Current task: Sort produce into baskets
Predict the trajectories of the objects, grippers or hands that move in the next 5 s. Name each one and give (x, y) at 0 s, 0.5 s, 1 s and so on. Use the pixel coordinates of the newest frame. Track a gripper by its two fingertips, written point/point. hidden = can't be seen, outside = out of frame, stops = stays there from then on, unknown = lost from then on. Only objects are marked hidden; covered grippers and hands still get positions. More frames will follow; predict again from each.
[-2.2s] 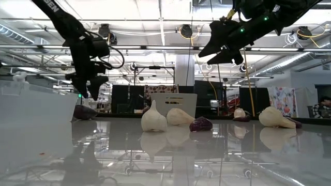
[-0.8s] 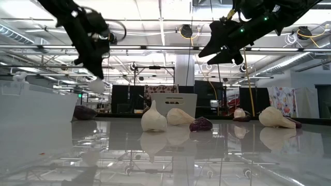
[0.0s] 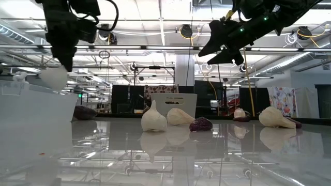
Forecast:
cream garlic bulb: (179, 117) (179, 117) (179, 117) (179, 117) (179, 117) (179, 117) (178, 115) (158, 109) (112, 100) (66, 92) (39, 87)
robot's left gripper: (69, 71)/(69, 70) (45, 68)/(44, 66) (68, 64)/(64, 55) (155, 60)/(151, 57) (179, 94)/(176, 97) (181, 117)/(179, 125) (182, 118)/(180, 124) (150, 90)/(147, 90) (58, 65)/(55, 61) (42, 78)/(41, 76) (47, 82)/(43, 80)
robot's right gripper: (198, 56)/(207, 63) (198, 56)/(207, 63) (200, 61)/(209, 68) (196, 73)/(205, 80) (197, 73)/(205, 79) (196, 72)/(205, 79) (196, 72)/(205, 79) (197, 74)/(206, 80) stops

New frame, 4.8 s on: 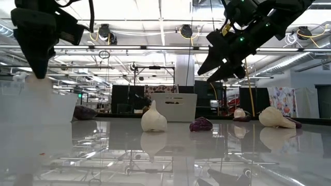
pinkish garlic bulb: (239, 114) (239, 114) (239, 114) (239, 114) (238, 114) (230, 96) (172, 54) hidden hidden hidden hidden
robot's left gripper: (41, 81)/(40, 78) (94, 68)/(94, 68) (126, 54)/(128, 52) (125, 43)/(125, 40) (124, 43)/(123, 40) (117, 49)/(118, 47) (109, 52)/(113, 53) (108, 51)/(113, 52) (105, 51)/(111, 53) stops
robot's right gripper: (198, 74)/(207, 81) (201, 77)/(212, 85) (226, 91)/(240, 94) (228, 111)/(243, 113) (230, 121)/(244, 122) (224, 99)/(230, 100) (164, 52)/(168, 58) (88, 46)/(94, 51) (16, 54)/(28, 58) (16, 56)/(38, 63) (108, 59)/(117, 70)

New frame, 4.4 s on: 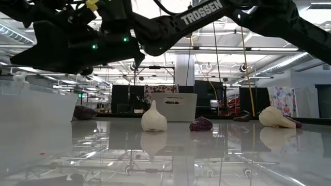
cream garlic bulb: (275, 118) (275, 118) (275, 118) (278, 118) (296, 118) (314, 117) (314, 117) (314, 117) (318, 118) (322, 119) (323, 119)
purple sweet potato: (291, 122) (291, 122) (291, 122) (296, 122) (314, 122) (329, 122) (329, 122) (329, 122) hidden hidden hidden
robot's left gripper: (105, 51)/(111, 53) (105, 53)/(110, 55) (110, 53)/(113, 53) (99, 31)/(90, 15) outside (83, 16)/outside (83, 23)/(75, 3) (83, 24)/(75, 4) (84, 24)/(75, 4) (84, 26)/(76, 8) (84, 27)/(76, 10)
robot's right gripper: (14, 56)/(35, 62) (85, 58)/(96, 67) (208, 78)/(207, 79) (252, 90)/(251, 89) (275, 123)/(268, 117) (279, 119)/(278, 111) (291, 109)/(302, 103) (301, 122)/(315, 119) (274, 119)/(287, 124) (299, 103)/(305, 104) (318, 109)/(320, 106)

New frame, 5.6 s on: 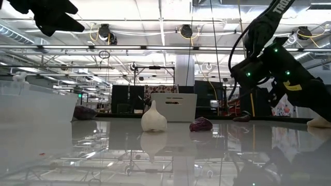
cream garlic bulb: (323, 119) (311, 113) (219, 78) (116, 64) (47, 54) (36, 77) (38, 116) stops
robot's left gripper: (83, 28)/(76, 11) (84, 29)/(78, 12) (85, 32)/(81, 20) (89, 33)/(93, 30) (68, 53)/(75, 49) (68, 56)/(73, 51) (67, 59)/(69, 50) (39, 28)/outside outside outside outside
robot's right gripper: outside (324, 118)/(321, 115) (211, 72)/(213, 77) (111, 55)/(116, 64) (26, 47)/(38, 55) (33, 49)/(51, 59) (128, 57)/(133, 66) (147, 51)/(148, 61) (124, 24)/(129, 38) (116, 15)/(121, 31) (116, 15)/(121, 31)

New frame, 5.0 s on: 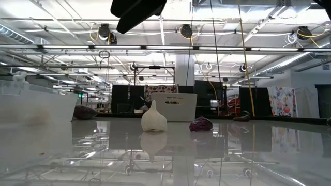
cream garlic bulb: hidden hidden (5, 22) (38, 64) hidden hidden hidden hidden hidden hidden hidden
white garlic bulb: (154, 119) (154, 119) (154, 119) (154, 119) (154, 119) (154, 119) (154, 119) (137, 106) (96, 74) (54, 42) hidden
robot's left gripper: outside outside outside (38, 66)/(36, 70) (50, 75)/(48, 80) (68, 48)/(71, 46) (80, 35)/(78, 24) (79, 34)/(76, 23) (79, 34)/(76, 23) (79, 35)/(77, 23) (82, 41)/(84, 33)
robot's right gripper: (116, 15)/(121, 31) (112, 12)/(117, 29) (112, 14)/(117, 30) (127, 26)/(129, 39) (133, 28)/(134, 40) (138, 36)/(142, 45) (147, 104)/(149, 100) (150, 130)/(151, 124) (119, 105)/(121, 104) (44, 41)/(53, 46) (48, 65)/(57, 69)

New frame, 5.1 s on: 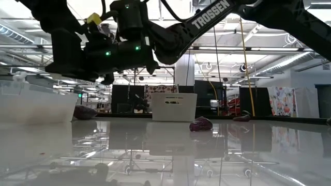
wrinkled purple sweet potato: (201, 125) (201, 125) (201, 125) (201, 125) (201, 125) (201, 125) (204, 125) (219, 125) (219, 125) (219, 125) (227, 120)
robot's left gripper: (82, 42)/(84, 34) (82, 43)/(83, 35) (85, 48)/(86, 41) (119, 45)/(118, 29) (180, 82)/(198, 69) (195, 116)/(222, 117) (192, 125)/(208, 128) (259, 88)/(267, 85) (238, 101)/(245, 105) (218, 124)/(229, 132) (231, 120)/(236, 122)
robot's right gripper: (50, 67)/(58, 70) (55, 76)/(70, 81) (129, 62)/(134, 66) (205, 29)/(201, 39) outside/(240, 3) (249, 14)/(250, 21) outside/(243, 9) (244, 1)/(245, 12) stops

